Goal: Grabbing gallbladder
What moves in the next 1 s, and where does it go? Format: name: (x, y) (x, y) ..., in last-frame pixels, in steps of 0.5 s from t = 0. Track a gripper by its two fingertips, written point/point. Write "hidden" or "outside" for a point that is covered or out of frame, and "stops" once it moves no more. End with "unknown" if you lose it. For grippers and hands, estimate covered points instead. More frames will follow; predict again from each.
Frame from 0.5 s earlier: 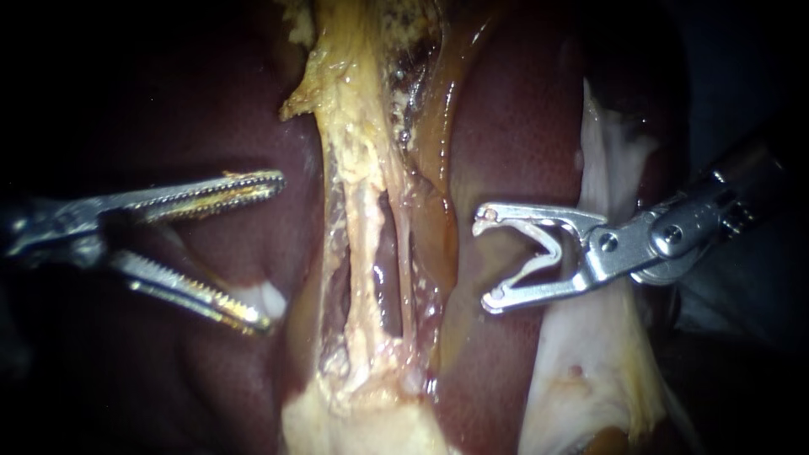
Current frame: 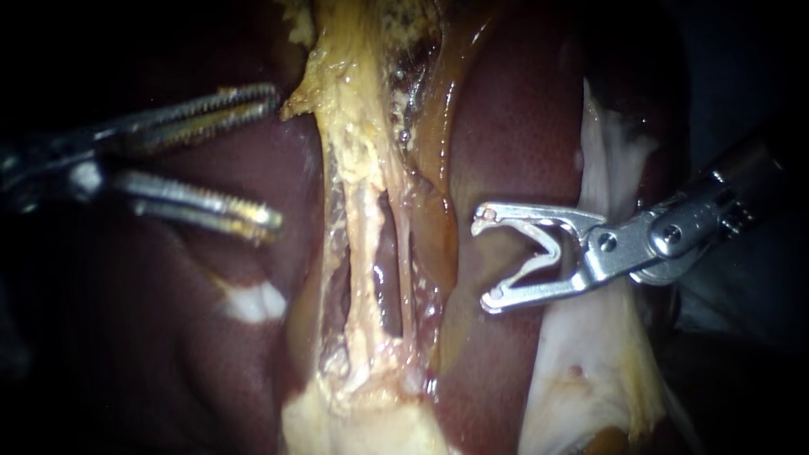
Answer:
left gripper: (276, 95)/(279, 227) (322, 23)/(350, 119) (347, 82)/(357, 104)

